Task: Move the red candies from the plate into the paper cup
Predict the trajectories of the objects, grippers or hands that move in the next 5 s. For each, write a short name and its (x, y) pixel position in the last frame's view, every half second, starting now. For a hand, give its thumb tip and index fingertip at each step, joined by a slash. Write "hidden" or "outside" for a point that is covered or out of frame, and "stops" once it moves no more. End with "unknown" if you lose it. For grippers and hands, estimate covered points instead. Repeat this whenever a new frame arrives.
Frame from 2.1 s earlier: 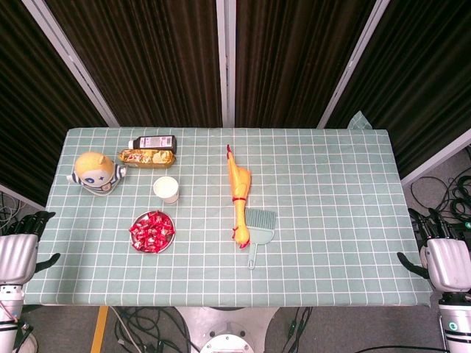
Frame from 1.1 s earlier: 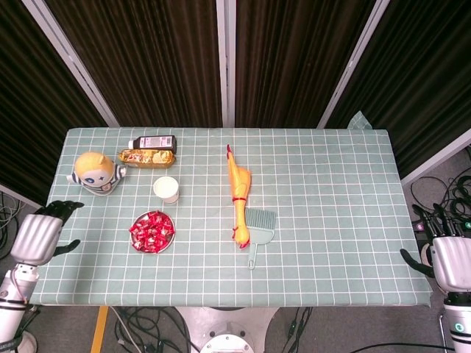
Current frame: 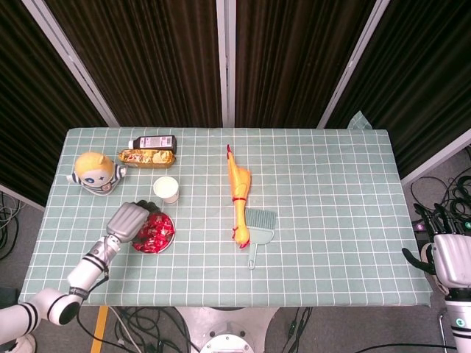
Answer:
red wrapped candy: (157, 229) (157, 229) (157, 229) (156, 229) (155, 218) (161, 197) (170, 185) (171, 190) stops
left robot hand: (145, 239)/(160, 211) (150, 244)/(169, 216) (154, 242)/(165, 222) (154, 237)/(161, 223) (155, 222)/(160, 214) (163, 201)/(167, 195) (166, 190)/(172, 180) (155, 196)/(164, 174) (139, 232)/(151, 205) (139, 244)/(151, 220) (141, 243)/(149, 224)

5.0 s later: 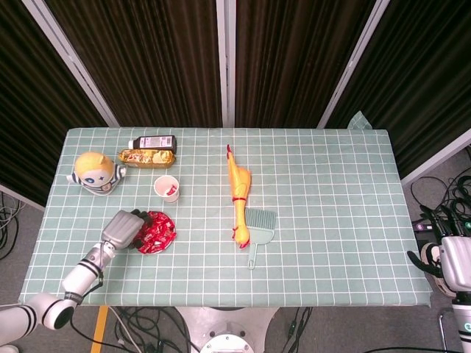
red wrapped candy: (144, 230) (144, 232) (149, 227) (160, 195) (166, 189) stops
left robot hand: (141, 243)/(149, 224) (141, 243)/(149, 227) (149, 232)/(155, 223) (164, 199)/(168, 191) (170, 189)/(175, 180) (169, 187)/(177, 175) (143, 208)/(152, 186) (122, 239)/(130, 217) (123, 246)/(129, 227) (125, 244)/(131, 229) (128, 243)/(134, 231)

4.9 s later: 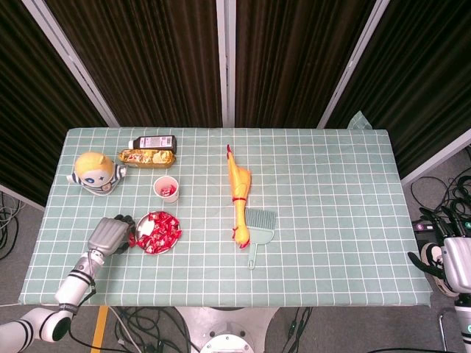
red wrapped candy: (132, 239) (131, 237) (127, 224) (146, 193) (164, 184) (168, 188) stops
left robot hand: (128, 244)/(134, 231) (128, 240)/(132, 230) (125, 229)/(127, 220) (145, 198)/(147, 189) (160, 189)/(166, 179) (151, 190)/(159, 167) (117, 223)/(121, 202) (113, 243)/(115, 224) (114, 247)/(117, 230) (116, 247)/(118, 234) (116, 240)/(117, 231)

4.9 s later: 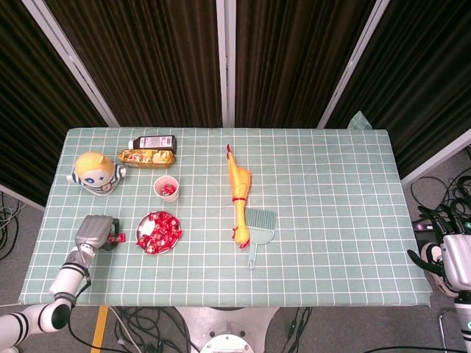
red wrapped candy: (117, 238) (117, 224) (150, 191) (166, 186) (166, 189) stops
red wrapped candy: (160, 231) (160, 231) (160, 231) (160, 231) (160, 231) (160, 231) (160, 231) (162, 230) (162, 230) (160, 231) (152, 218)
left robot hand: (116, 243)/(117, 234) (116, 229)/(116, 220) (147, 195)/(148, 187) (159, 192)/(163, 182) (146, 204)/(152, 184) (140, 228)/(150, 204) (151, 239)/(161, 219) (157, 236)/(166, 221) (160, 235)/(167, 223) (157, 235)/(163, 225) (148, 220)/(152, 212)
right robot hand: (408, 250)/(418, 207) (407, 250)/(417, 207) (405, 252)/(414, 209) (402, 253)/(409, 211) (395, 255)/(399, 213) (390, 255)/(393, 213) stops

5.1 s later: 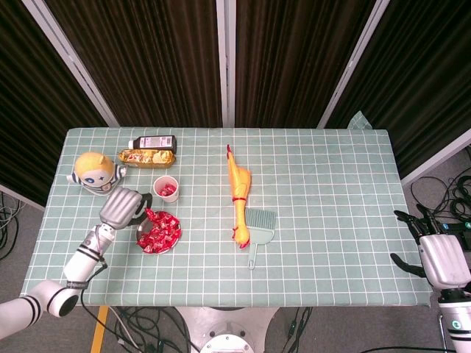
red wrapped candy: (150, 214) (162, 182) (168, 189) stops
red wrapped candy: (156, 243) (156, 243) (156, 243) (156, 243) (156, 243) (156, 243) (156, 243) (157, 243) (155, 226) (161, 198) (168, 185)
left robot hand: (146, 215)/(149, 207) (158, 184)/(160, 177) (160, 188)/(166, 178) (143, 198)/(150, 179) (140, 245)/(151, 228) (151, 251)/(160, 235) (153, 250)/(161, 236) (155, 249)/(161, 238) (153, 230)/(157, 220) (158, 203)/(161, 193) (161, 189)/(167, 179)
right robot hand: (391, 254)/(394, 211) (395, 254)/(400, 212) (394, 254)/(399, 211) (394, 254)/(398, 211) (392, 254)/(395, 212) (392, 254)/(395, 211) (392, 254)/(396, 211) (392, 254)/(397, 211) (392, 253)/(397, 211) (395, 253)/(400, 211) (398, 253)/(404, 211)

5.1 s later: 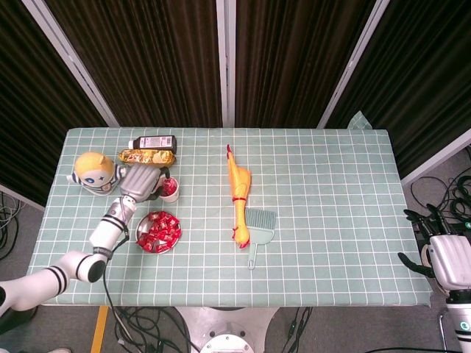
left robot hand: (161, 188)/(168, 178) (148, 196)/(155, 179) (141, 229)/(146, 214) (154, 233)/(162, 216) (163, 231)/(173, 215) (163, 233)/(173, 218) (160, 233)/(166, 219) (156, 230)/(163, 215) (155, 231)/(161, 216) stops

